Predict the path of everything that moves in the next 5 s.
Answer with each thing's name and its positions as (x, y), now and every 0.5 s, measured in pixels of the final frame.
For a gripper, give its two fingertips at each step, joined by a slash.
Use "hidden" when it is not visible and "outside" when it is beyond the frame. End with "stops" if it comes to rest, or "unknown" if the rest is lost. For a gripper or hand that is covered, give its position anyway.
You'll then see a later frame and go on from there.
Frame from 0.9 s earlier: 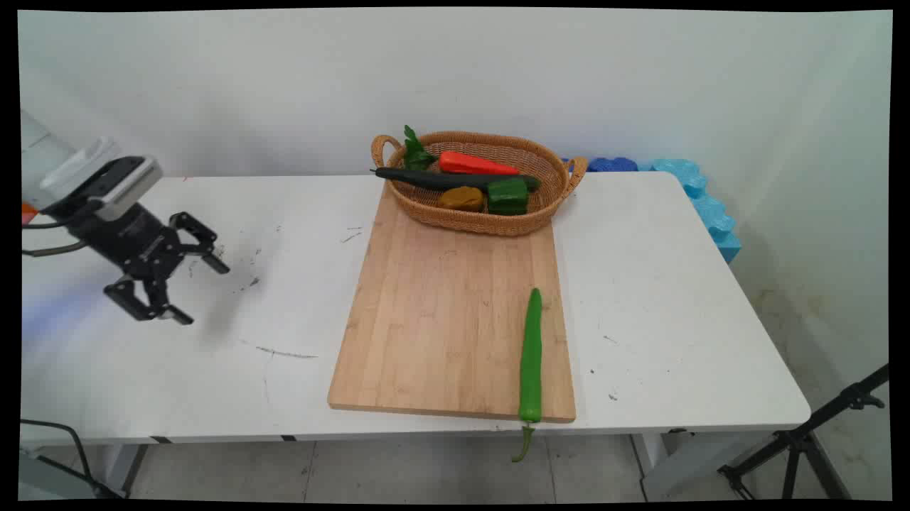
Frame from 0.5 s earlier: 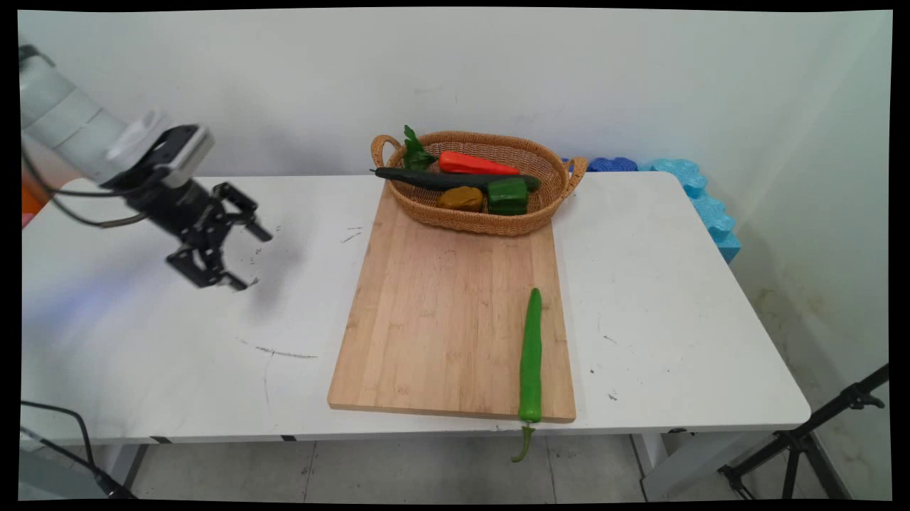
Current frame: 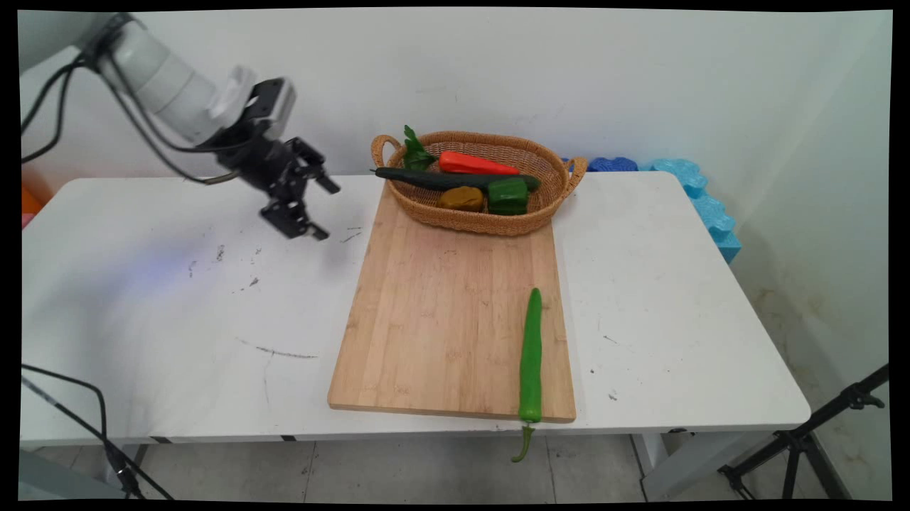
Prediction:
dark green cucumber: (458, 180) (458, 180) (458, 180) (458, 180) (458, 180) (459, 178) (459, 169) (444, 170) (430, 170) (407, 206) (379, 265)
black two-finger gripper: (337, 190)/(326, 237) (387, 159)/(378, 203) (419, 149)/(405, 185) (426, 157)/(414, 189) (432, 166)/(422, 192) (434, 172)/(427, 184) (434, 162)/(428, 173) (416, 162)/(410, 175) (398, 162)/(391, 177) (374, 197)/(366, 213) (347, 255)/(337, 271)

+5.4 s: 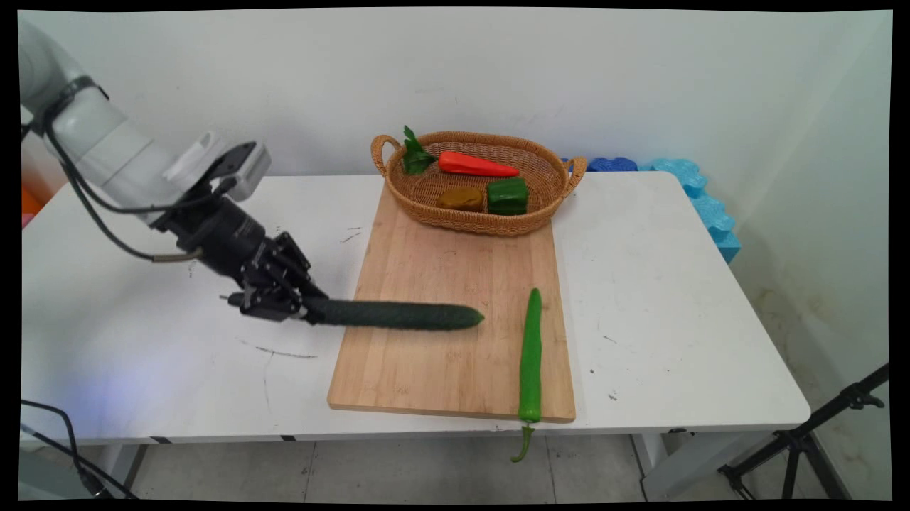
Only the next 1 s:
dark green cucumber: (357, 312) (368, 342) (390, 353)
black two-finger gripper: (324, 301)/(313, 318) (337, 330)/(330, 349) (360, 342)/(352, 361)

